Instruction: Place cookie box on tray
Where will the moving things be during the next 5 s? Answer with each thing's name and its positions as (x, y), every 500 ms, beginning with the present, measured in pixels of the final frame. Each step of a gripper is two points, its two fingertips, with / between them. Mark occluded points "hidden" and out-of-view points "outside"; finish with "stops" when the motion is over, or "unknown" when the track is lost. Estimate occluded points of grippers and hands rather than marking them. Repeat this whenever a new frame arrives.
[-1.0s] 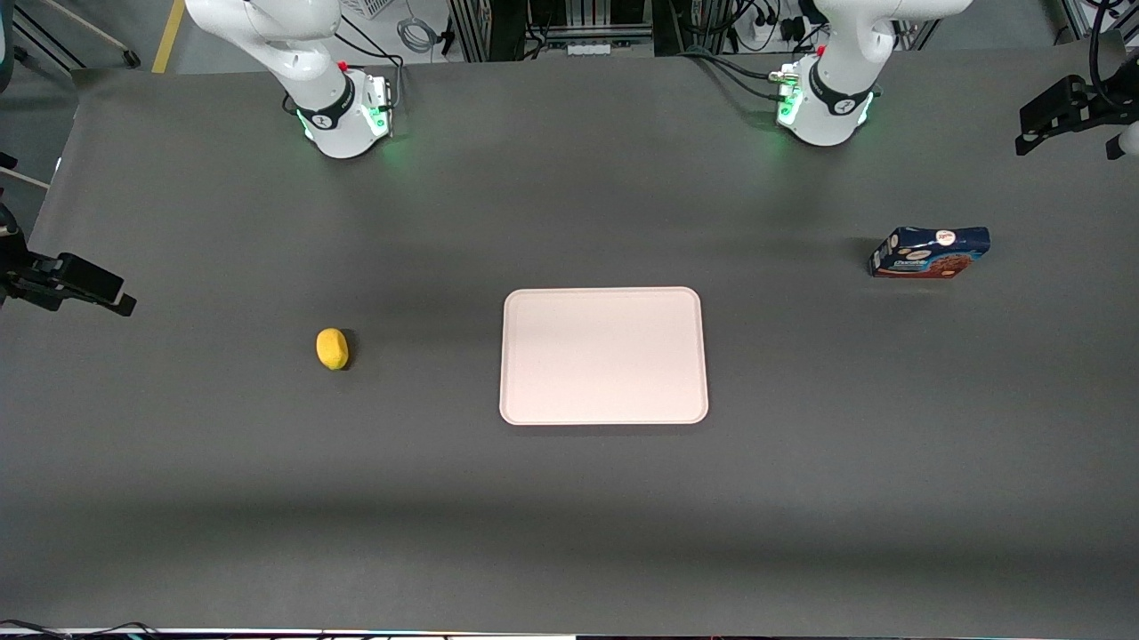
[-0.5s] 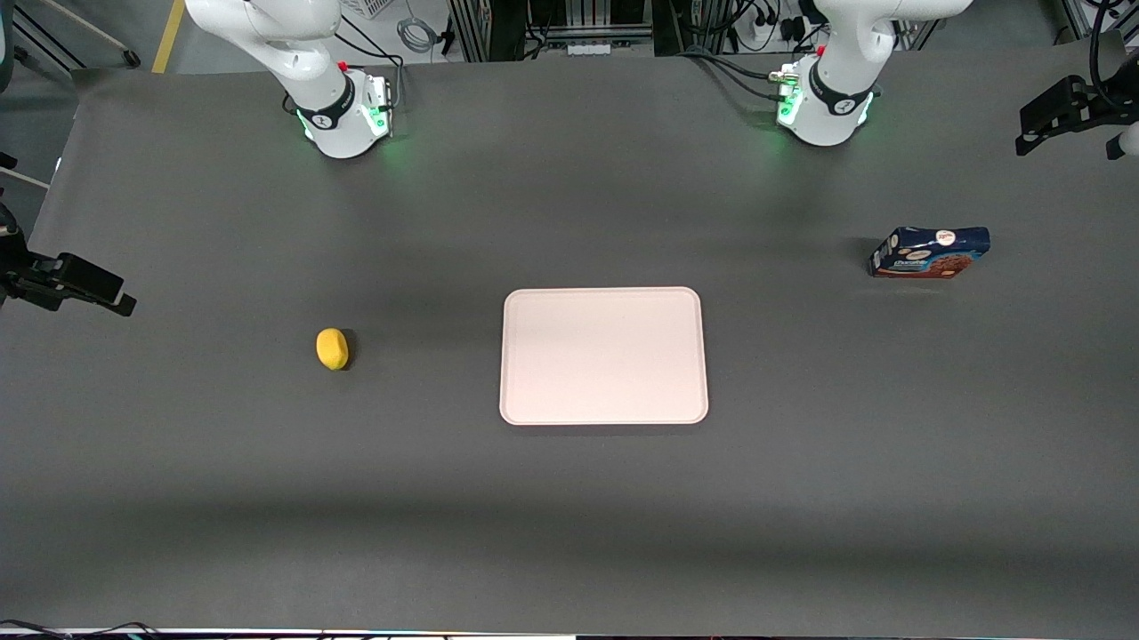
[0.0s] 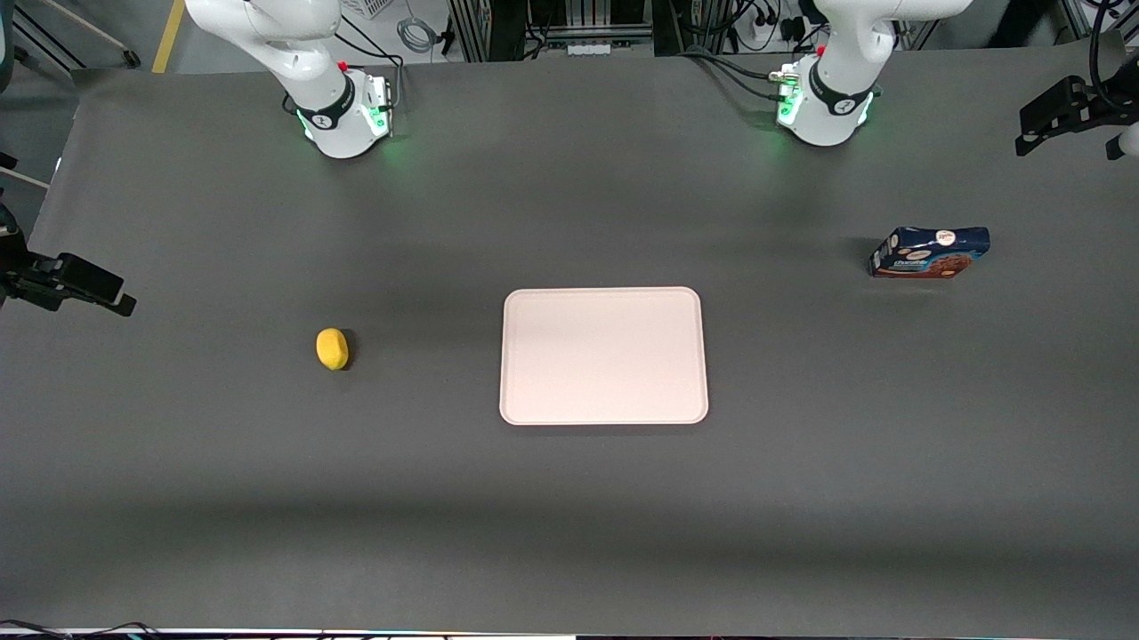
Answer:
right gripper: (1018, 149)/(1023, 124) (1020, 151)/(1025, 124) (1059, 140)/(1067, 111) (1080, 124)/(1091, 94) outside (1079, 153)/(1097, 103) (996, 228)/(993, 190) (964, 264)/(954, 229) (955, 267)/(947, 234) (952, 263)/(952, 240) (959, 270)/(964, 247)

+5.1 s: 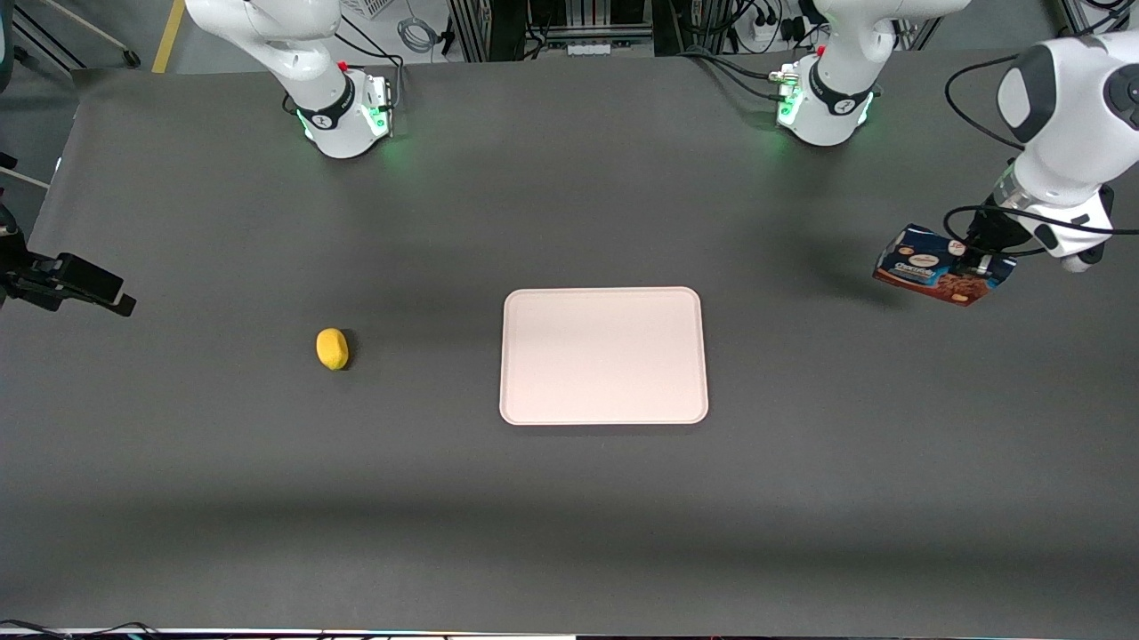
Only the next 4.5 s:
blue cookie box: (945, 265) (835, 291) (740, 317) (685, 336) (678, 352) stops
right gripper: (961, 272)/(966, 249) (844, 302)/(858, 284) (738, 323)/(758, 317) (673, 341)/(698, 339) (665, 354)/(694, 354) (684, 350)/(717, 347) (836, 291)/(840, 273) (1027, 165)/(1032, 136) (987, 163)/(989, 133) (986, 167)/(986, 137)

